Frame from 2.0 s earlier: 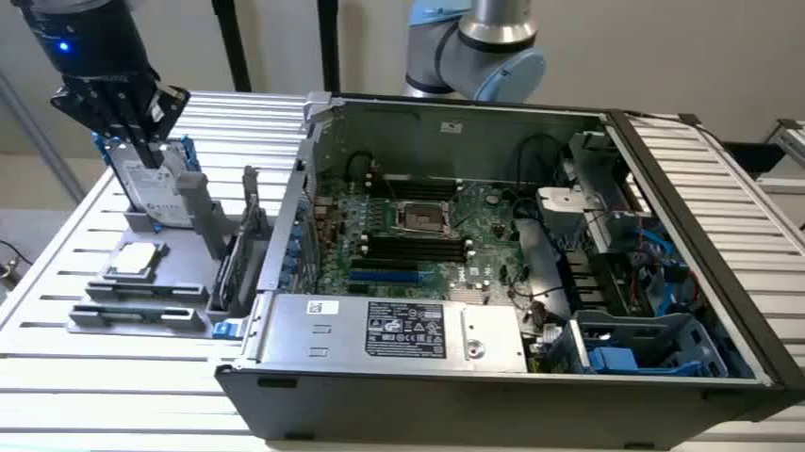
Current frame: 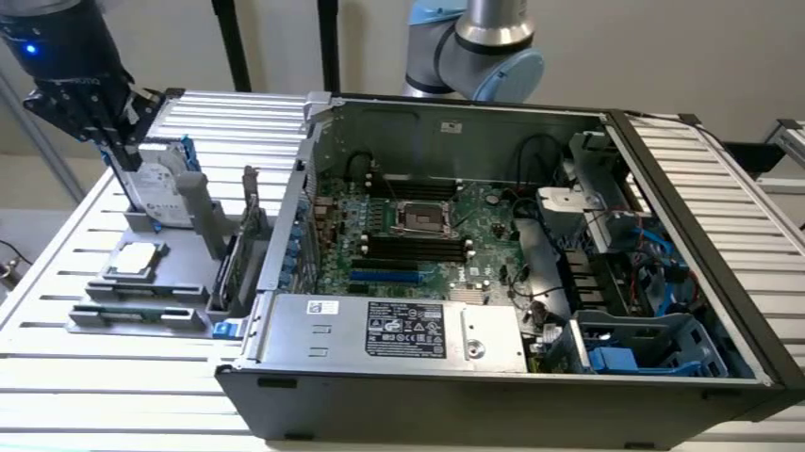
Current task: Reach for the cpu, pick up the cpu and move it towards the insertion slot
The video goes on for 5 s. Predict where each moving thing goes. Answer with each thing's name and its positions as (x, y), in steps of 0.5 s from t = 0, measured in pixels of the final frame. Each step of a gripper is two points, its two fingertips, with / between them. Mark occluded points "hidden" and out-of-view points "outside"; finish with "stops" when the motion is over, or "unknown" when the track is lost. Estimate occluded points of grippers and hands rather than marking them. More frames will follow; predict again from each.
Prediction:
gripper: (136, 167)/(135, 167) (114, 171)/(113, 171) (92, 175)/(92, 175) (88, 176)/(87, 176) (92, 176)/(83, 176) (103, 177)/(72, 176) (112, 179)/(65, 178) (117, 184)/(67, 183) (121, 190)/(72, 189) (125, 196)/(76, 195) (128, 202)/(80, 201)

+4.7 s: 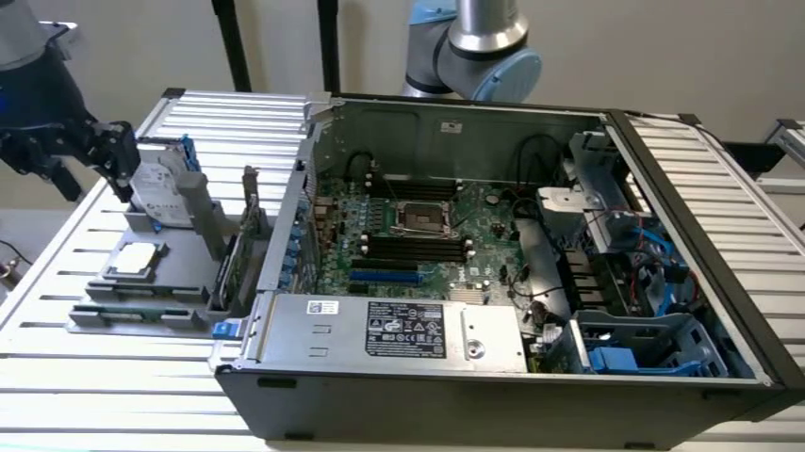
gripper: (126, 198)/(78, 197) (129, 204)/(81, 203) (132, 209)/(85, 208) (135, 215)/(89, 214) (138, 220)/(92, 219) (141, 225)/(96, 224) (144, 230)/(99, 229) (146, 234)/(102, 234) (149, 240)/(105, 239) (151, 245)/(108, 244) (153, 251)/(110, 250)

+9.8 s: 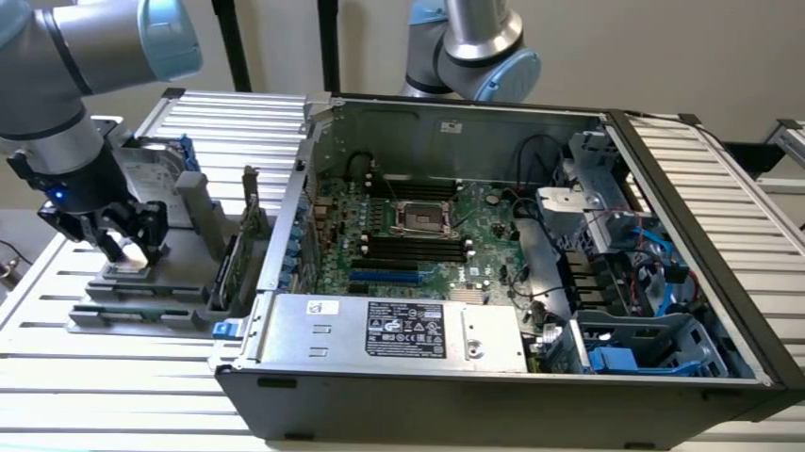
square silver CPU chip: (133, 257) (131, 254) (129, 250) (127, 247) (125, 244) (118, 233) (114, 221) (112, 207) (118, 193) (125, 179) (137, 166)
gripper: (154, 260)/(119, 259) (153, 260)/(119, 259) (152, 259)/(119, 258) (150, 255)/(116, 254) (145, 246)/(110, 245) (139, 235)/(103, 234) (135, 223)/(98, 222) (135, 210)/(96, 209) (140, 197)/(100, 196) (148, 182)/(107, 180) (160, 167)/(117, 166)

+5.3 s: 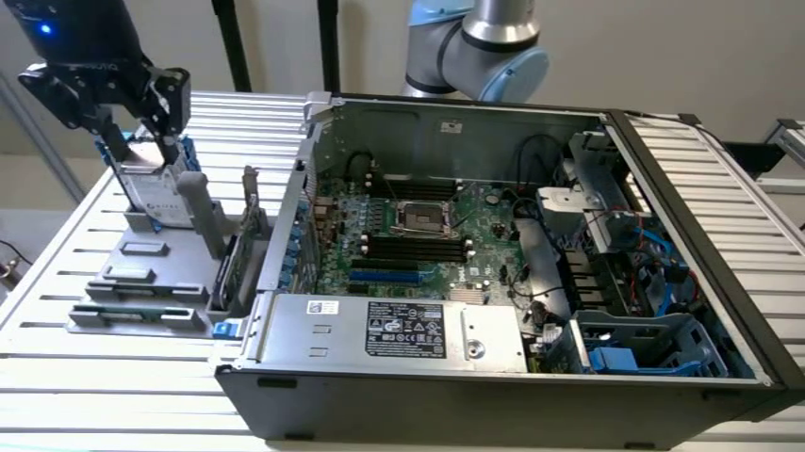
square silver CPU chip: (145, 158) (164, 151) (185, 146) (206, 144) (228, 142) (249, 140) (270, 138) (293, 138) (316, 138) (338, 139) (360, 139)
gripper: (170, 160)/(127, 159) (190, 153)/(147, 152) (210, 147)/(167, 146) (231, 143)/(188, 141) (252, 140)/(208, 139) (273, 139)/(230, 138) (295, 140)/(252, 138) (316, 141)/(274, 139) (338, 141)/(295, 140) (359, 142)/(317, 141) (380, 143)/(339, 142)

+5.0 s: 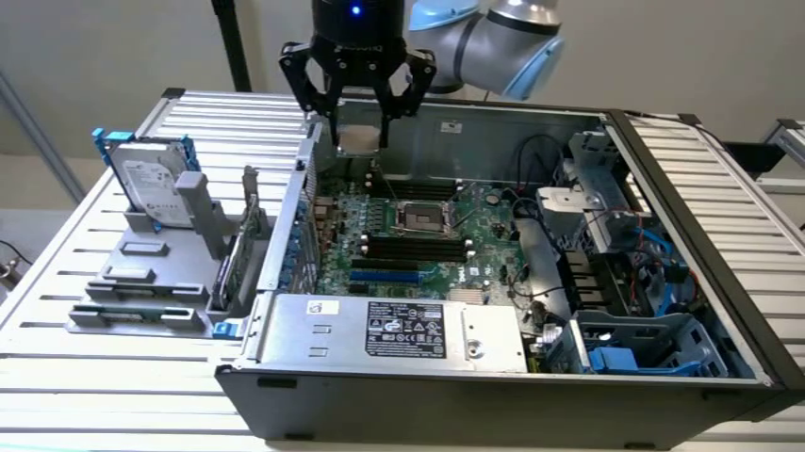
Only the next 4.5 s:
square silver CPU chip: (360, 139) (378, 138) (396, 136) (411, 134) (421, 130) (428, 129) (433, 129) stops
gripper: (380, 143)/(339, 142) (401, 144)/(360, 143) (418, 142)/(379, 141) (429, 138)/(391, 136) (439, 133)/(401, 132) (446, 132)/(409, 131) (451, 133)/(414, 132) stops

